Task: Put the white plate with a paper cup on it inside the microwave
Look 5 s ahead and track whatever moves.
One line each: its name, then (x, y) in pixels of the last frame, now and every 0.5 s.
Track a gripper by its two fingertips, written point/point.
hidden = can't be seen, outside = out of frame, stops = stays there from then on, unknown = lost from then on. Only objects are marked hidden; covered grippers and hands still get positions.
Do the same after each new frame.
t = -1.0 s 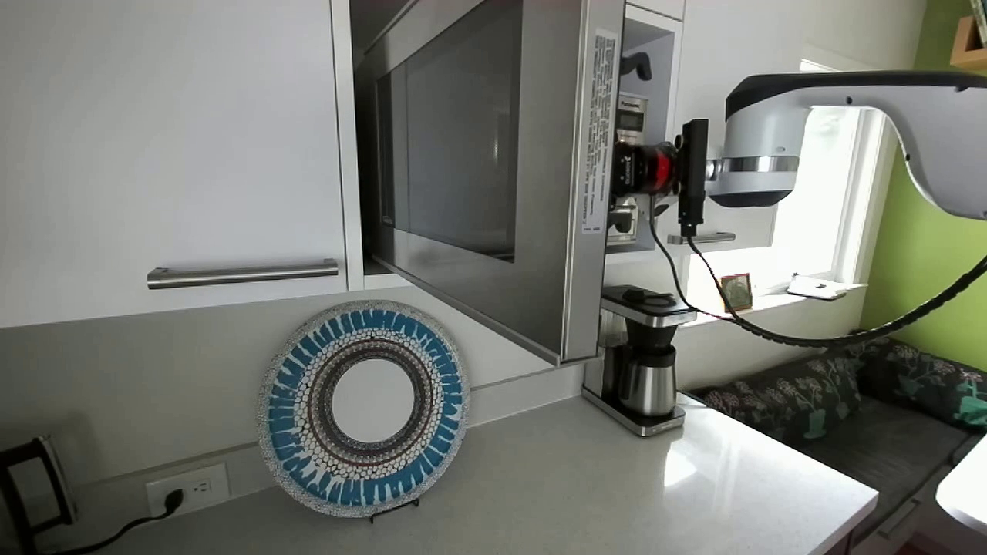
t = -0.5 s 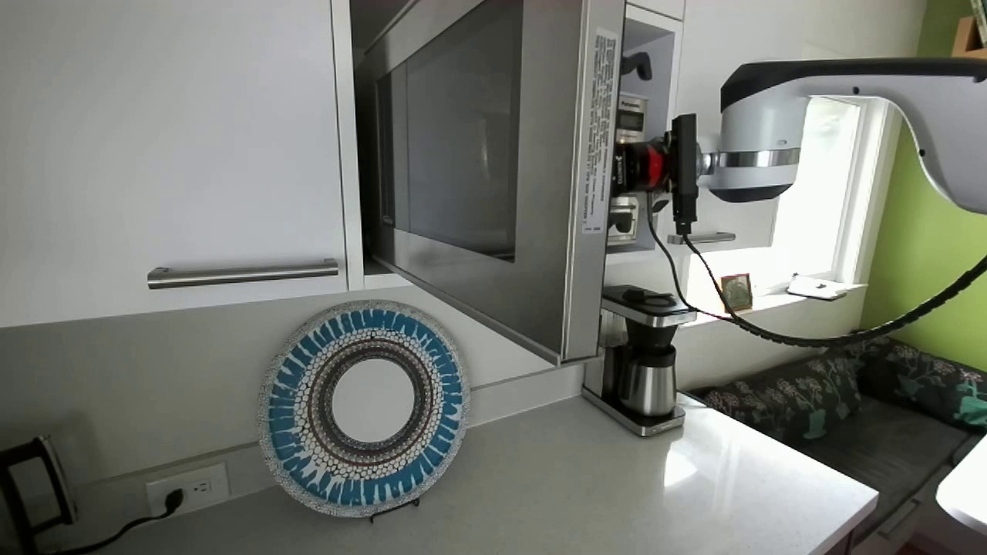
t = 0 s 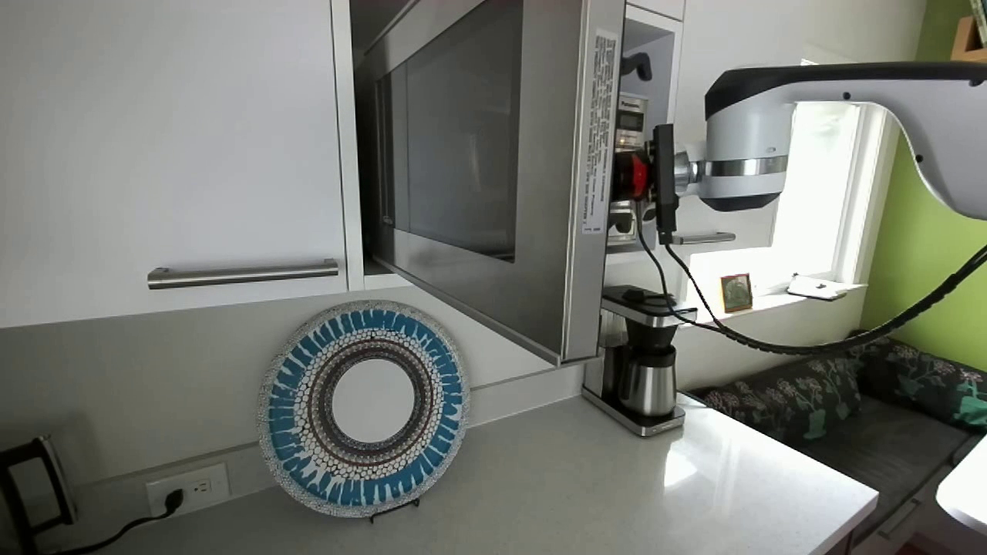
gripper: (530, 190)/(530, 190) (519, 198)/(519, 197) (515, 203)/(515, 203) (513, 212)/(513, 212) (511, 217)/(511, 217) (507, 214)/(507, 214) (506, 216)/(502, 200) (515, 225)/(503, 179) (545, 221)/(525, 167) (613, 217)/(584, 168) (640, 185)/(617, 150)

